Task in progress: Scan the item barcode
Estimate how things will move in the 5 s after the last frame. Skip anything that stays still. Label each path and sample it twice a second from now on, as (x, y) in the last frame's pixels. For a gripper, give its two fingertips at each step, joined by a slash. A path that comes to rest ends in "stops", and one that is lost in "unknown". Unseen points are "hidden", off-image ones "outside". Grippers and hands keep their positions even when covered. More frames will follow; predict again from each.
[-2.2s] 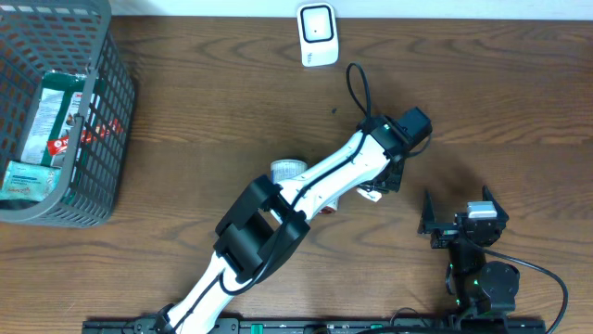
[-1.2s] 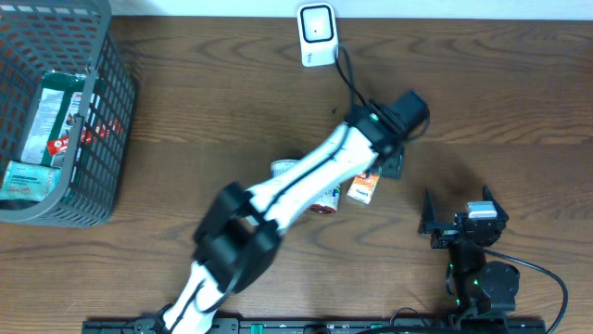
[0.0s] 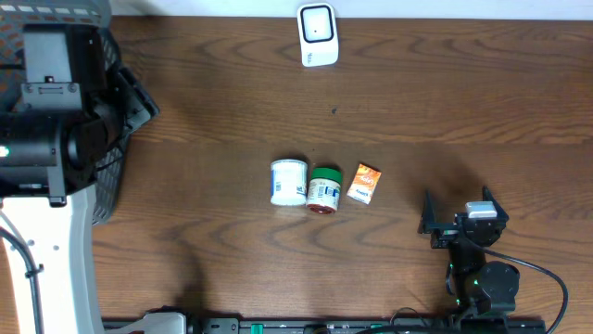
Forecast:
light teal wipes packet: hidden hidden (31, 182) (31, 182) (31, 182) (31, 182) (31, 182) (31, 182) (13, 165) (40, 160) (79, 165)
robot's left gripper: (92, 127)/(132, 98) (33, 100)/(68, 63) outside outside/(6, 58) outside/(7, 119) (14, 166)/(38, 135) (26, 179)/(50, 148) (42, 197)/(52, 181) (22, 153)/(28, 139) (34, 154)/(40, 140) (52, 164)/(67, 134)

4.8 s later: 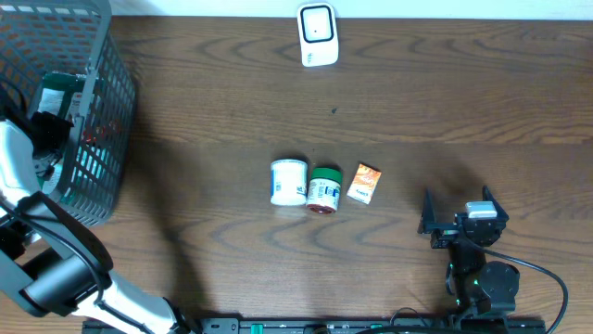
light teal wipes packet: (79, 165) (79, 165) (76, 162) (39, 123) (141, 98) (196, 170) (185, 179) (182, 180) (180, 183) (179, 185) (177, 188)
robot's left gripper: (54, 166)/(69, 136) (53, 172)/(68, 143) (72, 160)/(73, 158) outside (162, 116)/(165, 115) (194, 163)/(196, 164) (186, 165)/(192, 167) (188, 147)/(211, 147) (177, 161)/(200, 155) (175, 168)/(197, 162) (169, 174)/(191, 168)

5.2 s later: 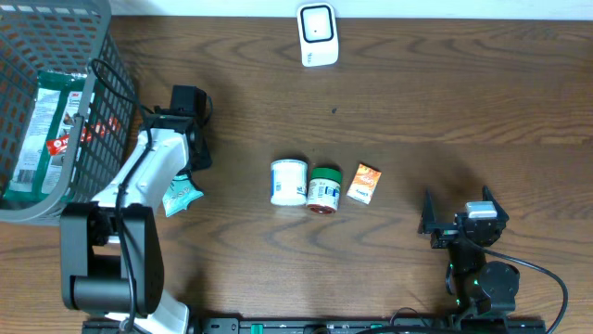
light teal wipes packet: (177, 189) (177, 189) (178, 189) (181, 186) (199, 169) (217, 152) (234, 145) (251, 145) (245, 155) stops
robot's left gripper: (165, 168)/(188, 161) (170, 180)/(185, 175) (189, 157)/(190, 156) (175, 182)/(200, 173) (179, 200)/(194, 196) (206, 176)/(207, 175) (252, 148)/(253, 148) (242, 159)/(243, 158) (215, 154)/(224, 148) (93, 78)/(118, 60) (36, 113)/(50, 89)

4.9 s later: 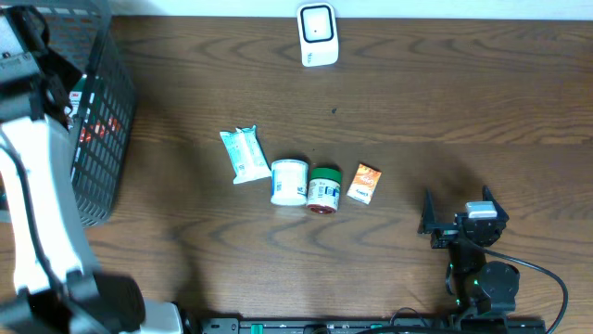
red stick sachet: (83, 136) (83, 136) (83, 137) (80, 138) (76, 134) (73, 131) (77, 134) (42, 102) (134, 169) (212, 204) (229, 215)
robot's left gripper: (32, 93)/(51, 69) (61, 136)/(68, 111) (59, 147)/(65, 122) (45, 125)/(45, 123) outside (52, 135)/(61, 111) (67, 136)/(68, 131) (14, 102)/(14, 101) (93, 148)/(95, 147) (208, 191)/(210, 191) (233, 209)/(235, 208)

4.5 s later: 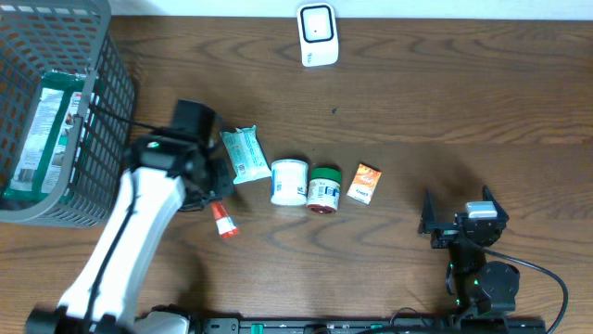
red stick sachet: (217, 206) (230, 215) (237, 221) stops
robot's left gripper: (211, 194)/(213, 193) (231, 209)/(236, 208) (217, 200)/(248, 195) (128, 137)/(171, 122) (58, 142)/(105, 117) (48, 102)/(101, 76) (5, 118)/(44, 86) (11, 153)/(50, 126) (55, 178)/(91, 154) (75, 145)/(102, 116) (38, 141)/(47, 136)

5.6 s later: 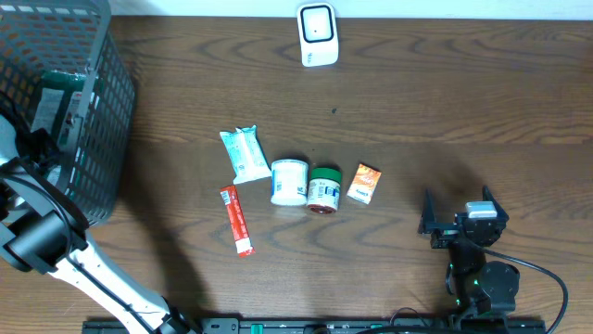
large green and white pouch: (54, 137) (55, 137) (56, 136) (57, 135) (59, 137) (62, 139) (51, 129) (31, 113) (11, 96) (113, 111) (192, 125)
robot's left gripper: (45, 172)/(51, 169) (74, 150)/(76, 148) (9, 136)/(42, 116) (33, 153)/(74, 137) (59, 150)/(86, 134) (39, 149)/(74, 130) (61, 156)/(87, 140) (87, 143)/(88, 142) outside (123, 102)/(125, 101) (197, 143)/(199, 143)

